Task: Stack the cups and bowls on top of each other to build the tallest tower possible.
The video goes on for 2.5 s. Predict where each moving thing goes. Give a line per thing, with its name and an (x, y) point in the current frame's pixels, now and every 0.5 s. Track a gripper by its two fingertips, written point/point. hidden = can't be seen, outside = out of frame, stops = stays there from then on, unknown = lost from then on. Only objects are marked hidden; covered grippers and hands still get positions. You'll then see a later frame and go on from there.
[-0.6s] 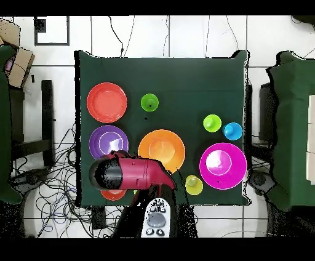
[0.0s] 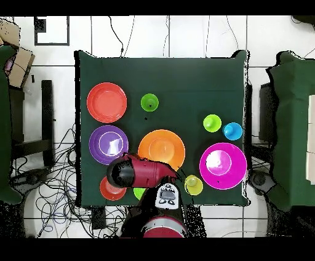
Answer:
gripper: (132, 154)/(142, 156) (140, 160)/(149, 162) (139, 163)/(148, 166) (136, 162)/(145, 165) (134, 161)/(143, 163) (134, 160)/(143, 163)

